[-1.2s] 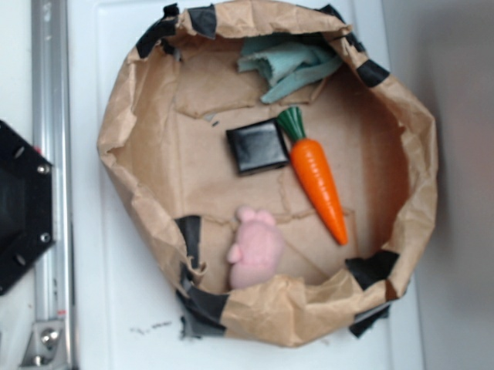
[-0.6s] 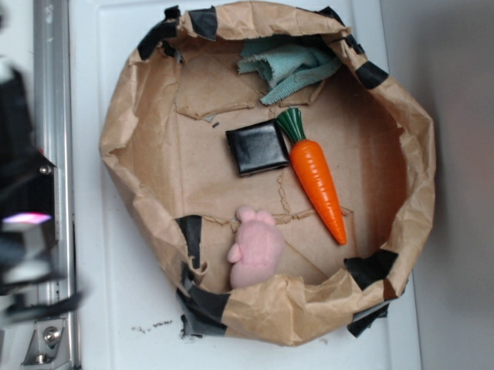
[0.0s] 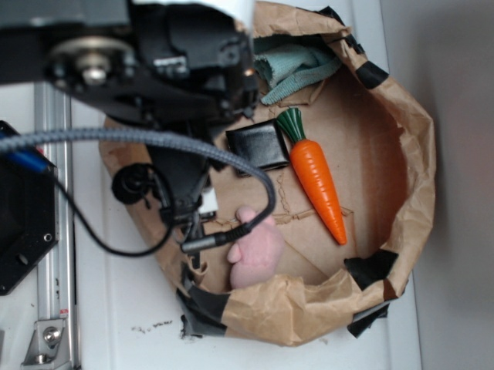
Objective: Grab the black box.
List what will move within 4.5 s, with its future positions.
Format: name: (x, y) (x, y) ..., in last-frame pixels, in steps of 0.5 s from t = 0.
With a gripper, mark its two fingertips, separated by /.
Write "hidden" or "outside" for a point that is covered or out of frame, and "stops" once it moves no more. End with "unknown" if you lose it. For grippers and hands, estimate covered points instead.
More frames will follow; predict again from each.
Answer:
black box: (258, 147) (258, 147) (258, 147) (258, 147) hidden hidden hidden hidden hidden (284, 100)
pink plush bunny: (255, 251) (255, 251) (255, 251) (255, 251) (254, 252) (254, 252) (248, 254) stops
black robot gripper: (196, 245)/(193, 85) (202, 241)/(198, 85) (231, 222)/(228, 88) (256, 206)/(254, 93) (267, 203)/(267, 101) (276, 190)/(273, 119) (258, 178)/(253, 118) (176, 172)/(172, 106) (156, 161)/(152, 83) (275, 142)/(268, 64)

